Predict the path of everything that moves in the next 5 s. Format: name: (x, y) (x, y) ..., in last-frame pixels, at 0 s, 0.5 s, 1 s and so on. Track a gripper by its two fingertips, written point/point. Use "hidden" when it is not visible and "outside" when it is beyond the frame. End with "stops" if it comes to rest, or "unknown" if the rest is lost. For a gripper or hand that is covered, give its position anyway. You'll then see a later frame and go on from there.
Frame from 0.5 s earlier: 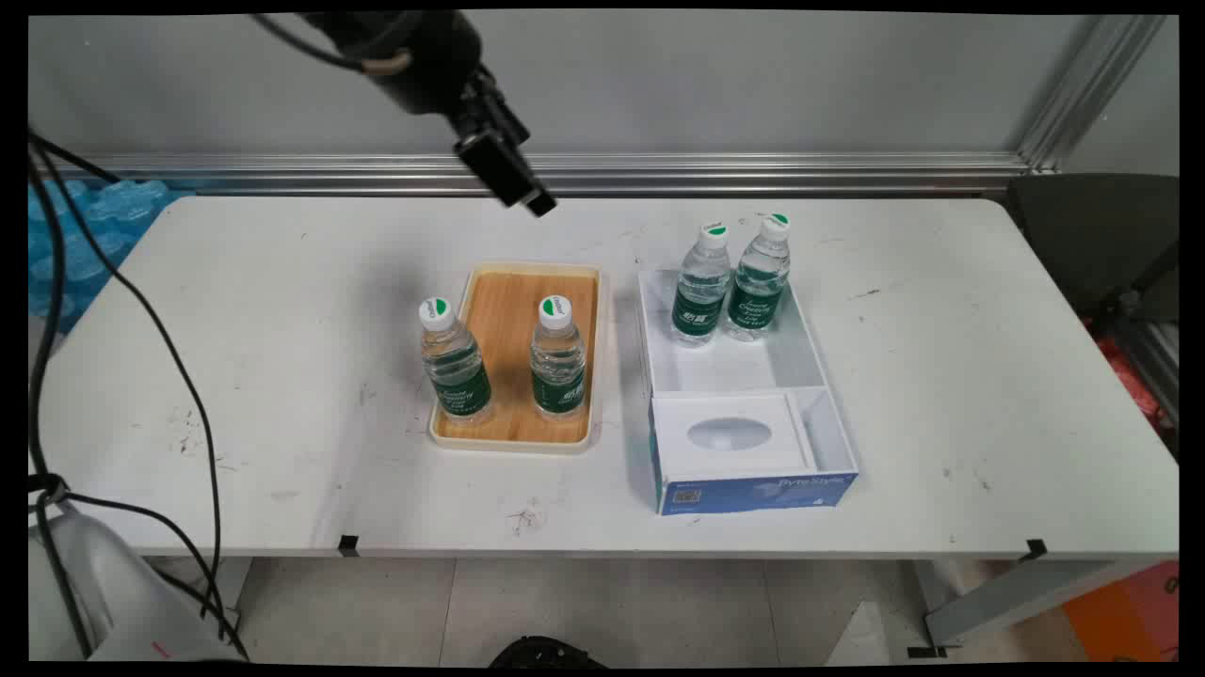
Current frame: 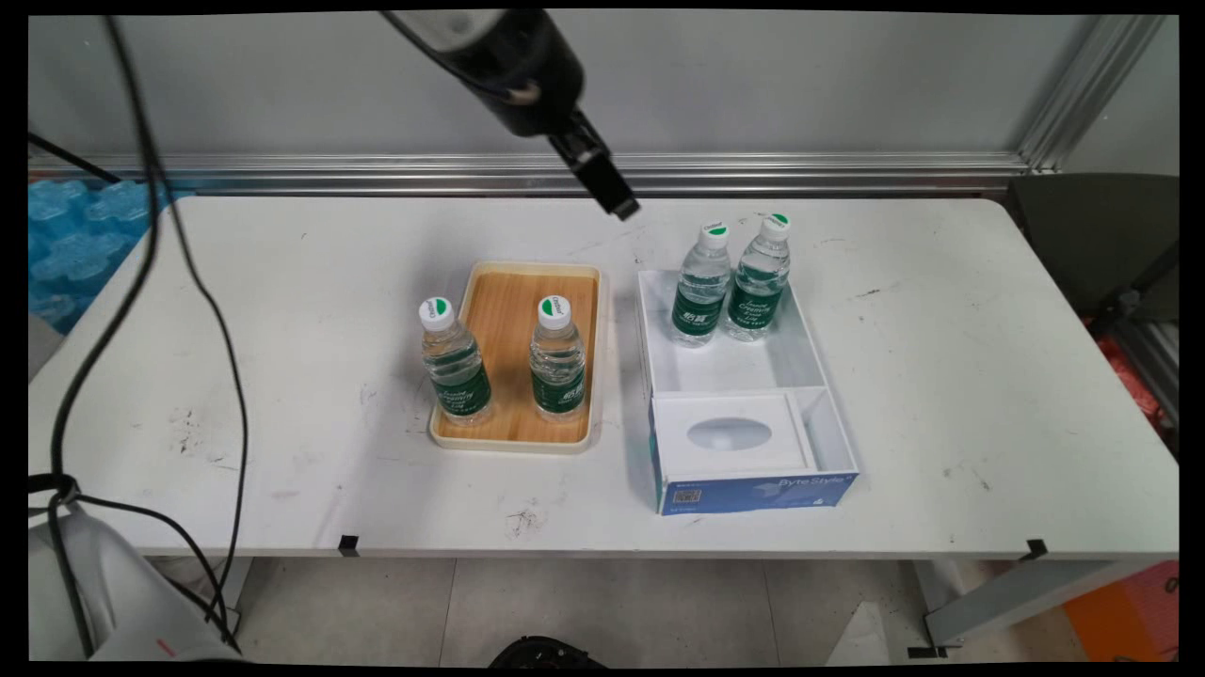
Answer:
water bottle with green label: (700, 288) (700, 288) (700, 288) (700, 287) (699, 284) (701, 259) (697, 197) (655, 159) (590, 166) (562, 201) (558, 236)
black robot gripper: (627, 214)/(606, 156) (661, 242)/(644, 187) (695, 269)/(682, 218) (718, 287)/(709, 240) (720, 285)/(714, 245) (724, 261)/(720, 225) (722, 199)/(718, 164) (682, 160)/(680, 126) (614, 166)/(612, 131) (582, 203)/(580, 167) (574, 239)/(575, 203)

